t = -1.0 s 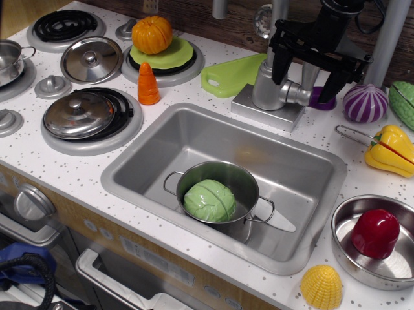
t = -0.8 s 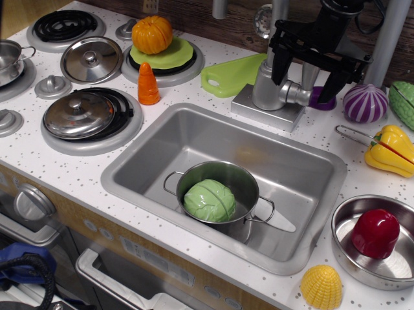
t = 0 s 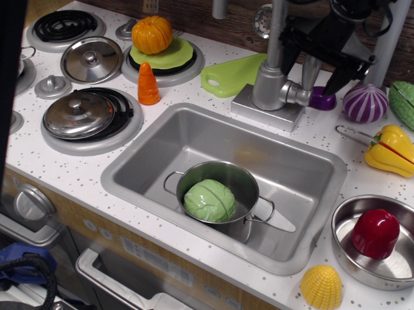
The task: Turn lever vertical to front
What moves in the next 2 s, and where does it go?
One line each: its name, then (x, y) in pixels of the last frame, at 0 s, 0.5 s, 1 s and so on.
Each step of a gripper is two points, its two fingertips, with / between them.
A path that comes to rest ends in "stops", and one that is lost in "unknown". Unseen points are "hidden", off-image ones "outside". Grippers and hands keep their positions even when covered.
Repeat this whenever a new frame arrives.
gray faucet lever: (309, 77) (309, 77) (309, 78) (305, 87) (300, 99)
black gripper: (285, 76)/(325, 96) (293, 65)/(331, 83) (301, 65)/(323, 74) (294, 82)/(317, 89) (286, 104)/(309, 110)

